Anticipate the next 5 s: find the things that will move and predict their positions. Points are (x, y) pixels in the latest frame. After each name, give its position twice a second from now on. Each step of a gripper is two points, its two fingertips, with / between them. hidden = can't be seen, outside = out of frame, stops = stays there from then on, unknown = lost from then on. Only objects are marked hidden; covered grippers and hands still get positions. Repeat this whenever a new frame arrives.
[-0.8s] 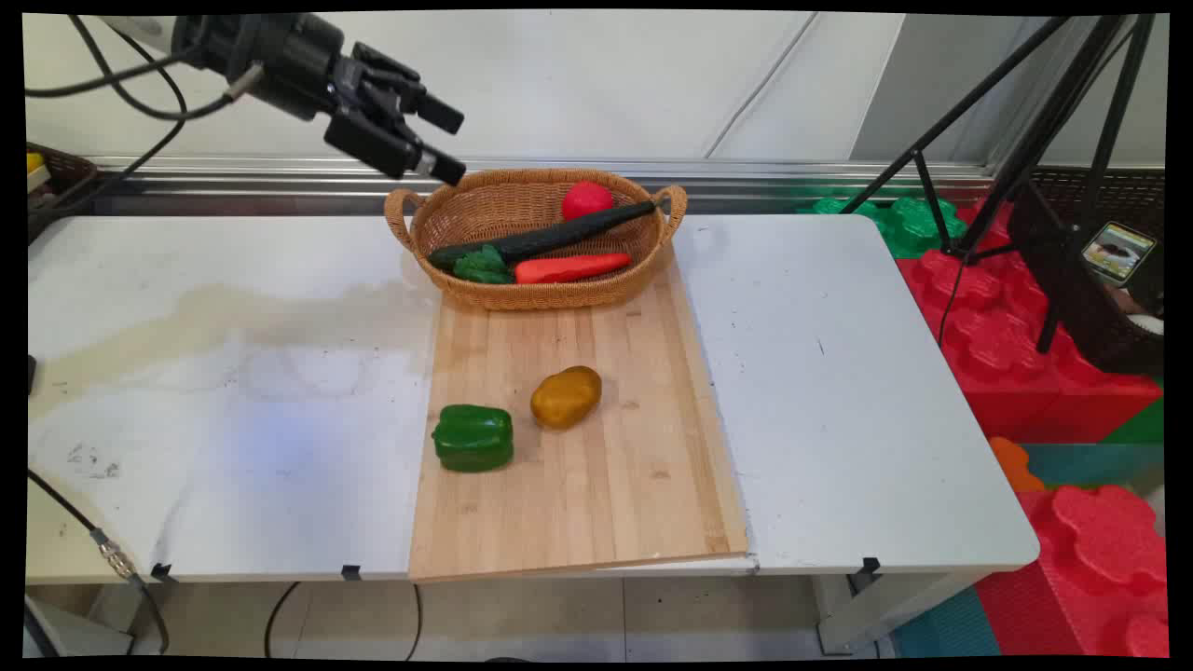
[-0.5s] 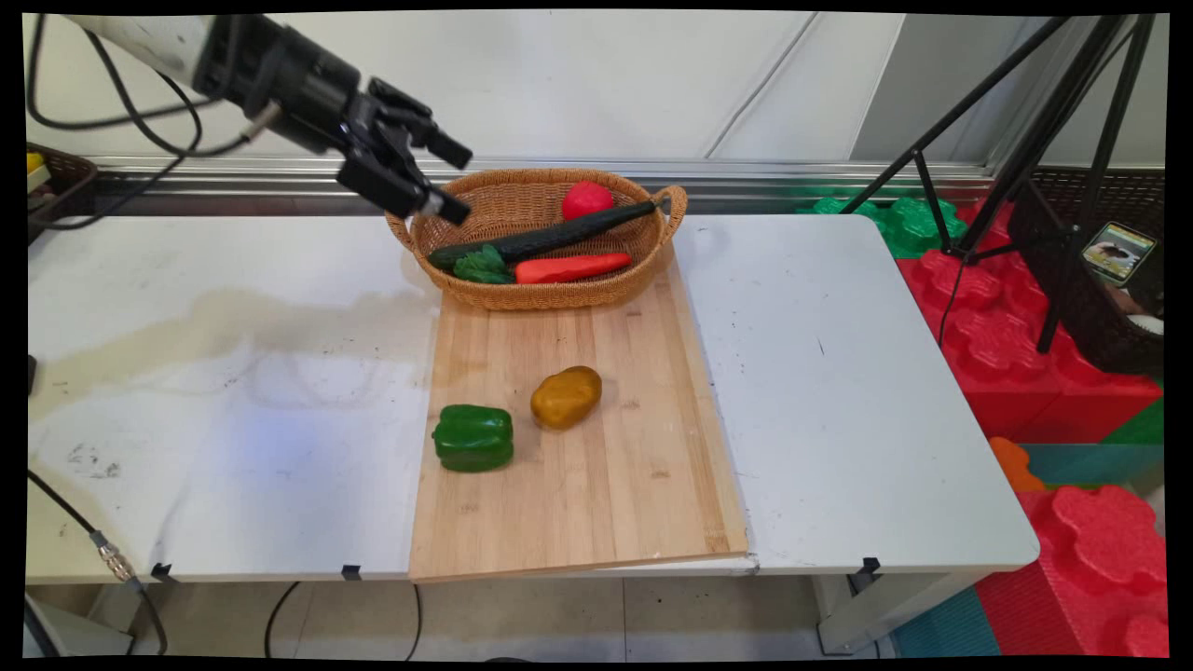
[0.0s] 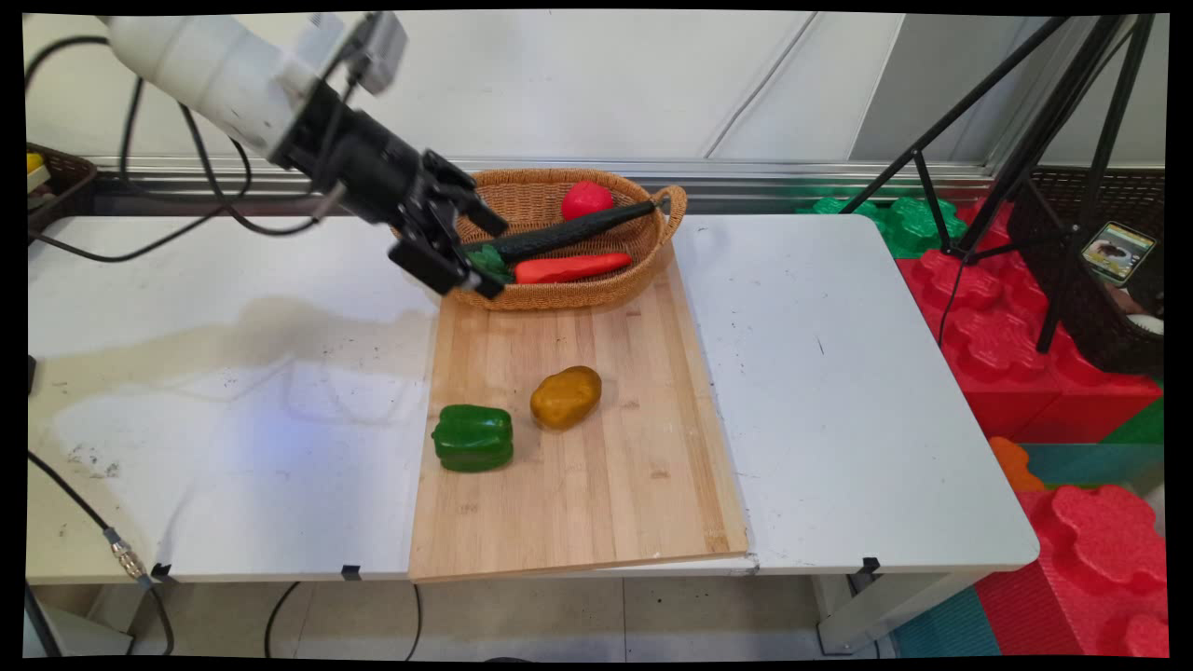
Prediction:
yellow-brown potato: (567, 397) (567, 397) (567, 397) (567, 397) (567, 397) (565, 390) (561, 375) (557, 359) (537, 323) (503, 268) (474, 217)
black two-finger gripper: (498, 293)/(503, 229) (522, 339)/(522, 278) (546, 385)/(542, 326) (566, 414)/(556, 359) (579, 418)/(564, 368) (583, 412)/(567, 365) (579, 396)/(564, 351) (574, 380)/(561, 338) (554, 344)/(543, 302) (520, 289)/(513, 248) (493, 237)/(487, 199)

